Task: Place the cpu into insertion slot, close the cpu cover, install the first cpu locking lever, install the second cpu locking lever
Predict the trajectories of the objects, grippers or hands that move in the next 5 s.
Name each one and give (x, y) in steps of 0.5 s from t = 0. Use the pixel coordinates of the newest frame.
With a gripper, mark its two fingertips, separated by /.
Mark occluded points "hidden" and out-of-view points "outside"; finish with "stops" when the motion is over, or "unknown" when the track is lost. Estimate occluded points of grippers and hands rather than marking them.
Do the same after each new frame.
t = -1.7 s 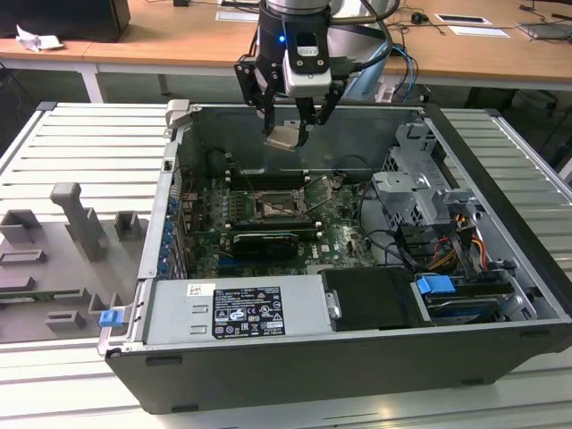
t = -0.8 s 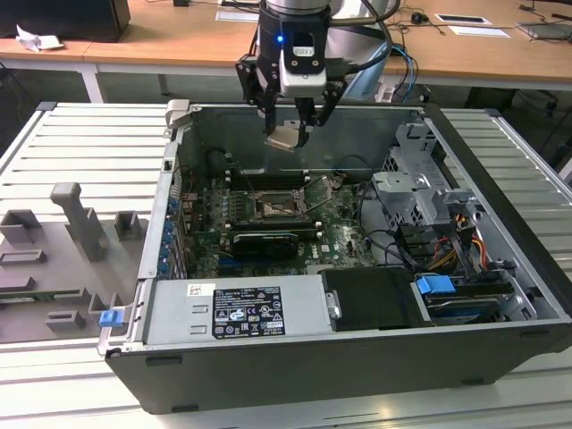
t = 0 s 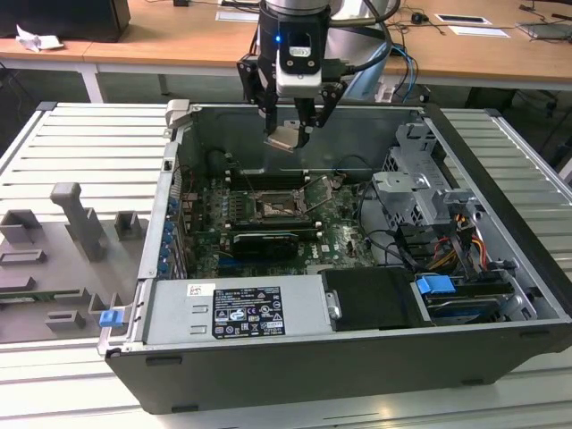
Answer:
gripper: (300, 148)/(273, 138) (300, 149)/(274, 139) (301, 151)/(275, 139) (301, 153)/(277, 140) (301, 155)/(279, 140) (300, 156)/(281, 141) (300, 157)/(282, 141) stops

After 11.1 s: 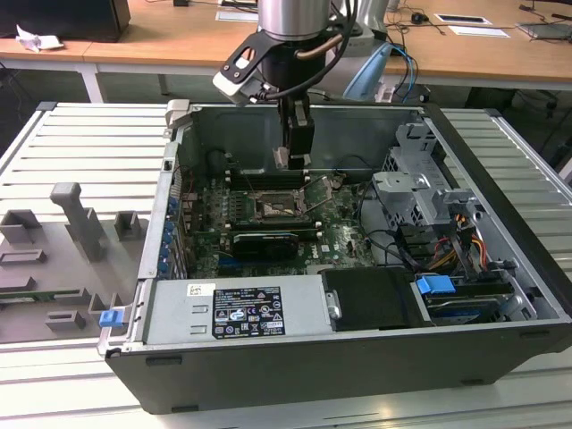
square silver CPU: (291, 158) (291, 160) (291, 162) (291, 163) (291, 165) (291, 166) (291, 167) (291, 168) stops
gripper: (295, 172)/(291, 153) (295, 174)/(290, 154) (295, 176)/(290, 157) (295, 178)/(290, 159) (295, 179)/(290, 160) (294, 181)/(290, 162) (294, 182)/(290, 163) stops

